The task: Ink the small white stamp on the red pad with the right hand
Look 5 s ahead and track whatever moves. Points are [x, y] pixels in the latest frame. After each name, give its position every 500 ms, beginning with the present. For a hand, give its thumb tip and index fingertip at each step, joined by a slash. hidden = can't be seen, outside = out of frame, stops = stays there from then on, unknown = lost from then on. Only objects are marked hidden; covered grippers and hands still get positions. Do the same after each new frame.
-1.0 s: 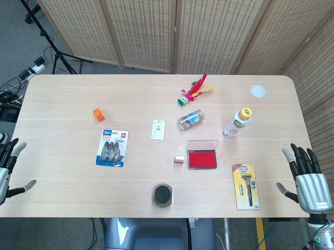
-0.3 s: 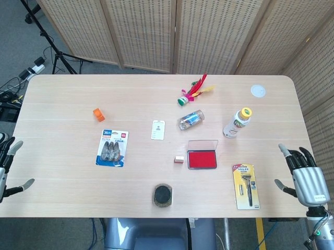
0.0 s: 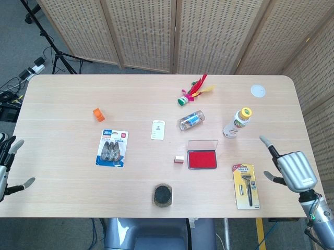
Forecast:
small white stamp: [179, 160] [179, 160] [179, 160] [179, 160] [179, 160] [179, 160] [179, 160] [179, 160] [179, 160] [186, 158] [201, 155]
right hand: [264, 172]/[260, 136] [230, 174]/[214, 148] [205, 167]/[195, 147] [190, 163]/[184, 151] [184, 165]/[179, 154] [184, 164]/[179, 154] [183, 163]/[178, 153] [182, 163]/[179, 153] [182, 162]/[180, 156] [189, 160]/[186, 155] [204, 156]/[201, 151]

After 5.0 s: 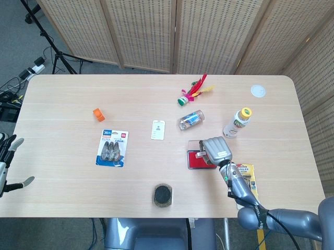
small white stamp: [201, 155] [201, 158] [201, 158] [200, 159] [200, 159] [200, 160] [197, 159] [209, 154] [224, 152] [225, 156] [226, 157]
right hand: [204, 156]/[201, 151] [204, 159]/[202, 154] [204, 159]/[202, 155] [203, 160]/[201, 155] [203, 160]/[201, 155] [202, 161]/[200, 156] [199, 161]/[197, 155] [212, 155]/[210, 150] [228, 154]/[227, 148] [229, 158]/[228, 152] [230, 160]/[228, 152]

